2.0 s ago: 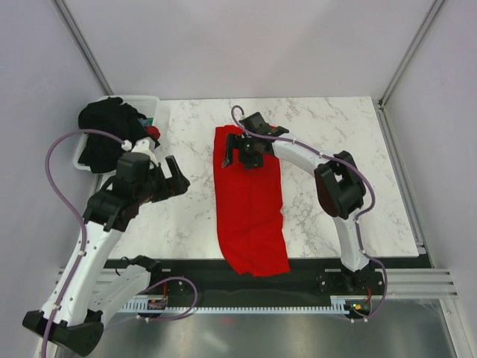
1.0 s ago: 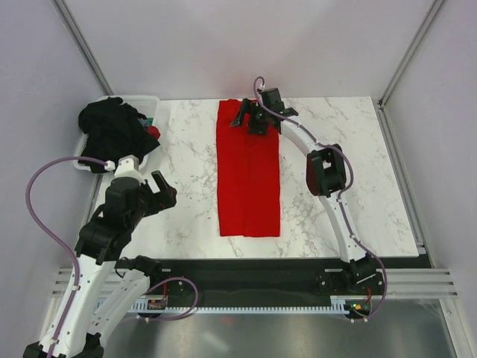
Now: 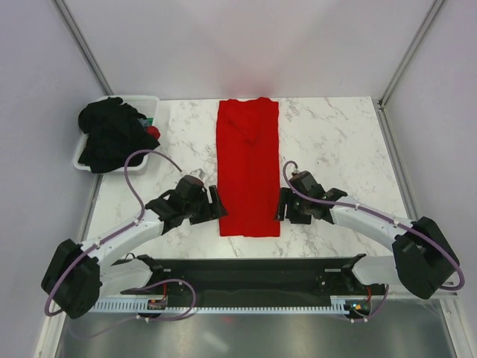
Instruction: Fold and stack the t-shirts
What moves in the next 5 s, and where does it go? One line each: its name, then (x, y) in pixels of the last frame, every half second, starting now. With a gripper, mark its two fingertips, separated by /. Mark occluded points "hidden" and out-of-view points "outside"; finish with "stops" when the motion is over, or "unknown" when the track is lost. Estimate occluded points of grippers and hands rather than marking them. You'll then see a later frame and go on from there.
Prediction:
red t-shirt: (248, 167) (248, 167) (248, 169) (246, 173) (246, 151) (246, 149) (245, 149) (245, 149) (245, 149) (245, 149) (246, 180)
robot's left gripper: (209, 217)/(226, 212) (213, 224)/(225, 220) (221, 224)/(221, 224) (216, 224)/(216, 224) (219, 177)/(219, 177) (214, 158)/(214, 158) (207, 149)/(219, 143) (198, 180)/(211, 173) (208, 191)/(219, 185) (219, 186)/(219, 186) (216, 214)/(216, 214)
robot's right gripper: (274, 219)/(290, 221) (273, 227)/(280, 228) (276, 229)/(276, 229) (280, 230)/(280, 230) (276, 175)/(276, 175) (275, 156)/(275, 156) (263, 135)/(281, 140) (272, 175)/(290, 180) (267, 186)/(277, 190) (269, 189)/(269, 189) (277, 219)/(277, 219)

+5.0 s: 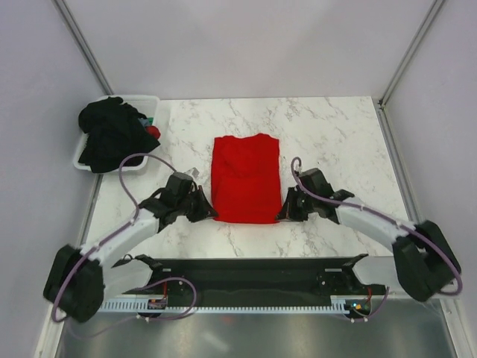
red t-shirt: (246, 180) (246, 199) (248, 195) (246, 190) (246, 183) (248, 177) (249, 178) (254, 187) (253, 188) (254, 186) (273, 170)
robot's left gripper: (216, 214)/(216, 214) (209, 221)/(209, 221) (211, 190)/(211, 190) (211, 173)/(211, 173) (213, 162)/(213, 162) (198, 153)/(215, 144) (217, 190)/(231, 182) (222, 212)/(235, 206) (206, 187)/(228, 183) (175, 204)/(200, 203) (173, 203)/(198, 202)
robot's right gripper: (277, 219)/(277, 219) (284, 215)/(284, 215) (285, 188)/(285, 188) (280, 171)/(280, 171) (274, 161)/(274, 161) (273, 153)/(296, 159) (253, 194)/(273, 198) (278, 198)/(300, 201) (283, 185)/(305, 187) (278, 179)/(289, 179) (296, 165)/(297, 165)

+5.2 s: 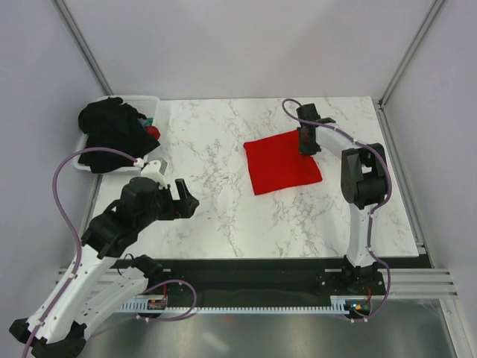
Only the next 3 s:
red t-shirt: (282, 162) (307, 143) (331, 129) (344, 121) stops
robot's left gripper: (173, 202)/(198, 201) (170, 201)/(194, 200) (169, 201)/(193, 200) (165, 200)/(190, 198) (160, 199)/(185, 196) (156, 198)/(181, 193) (155, 198)/(180, 193)
robot's right gripper: (308, 154)/(308, 154) (335, 125)/(336, 125) (356, 117)/(357, 117) (368, 104)/(371, 104) (367, 99)/(385, 103) (262, 117)/(289, 118) (271, 187)/(297, 186)

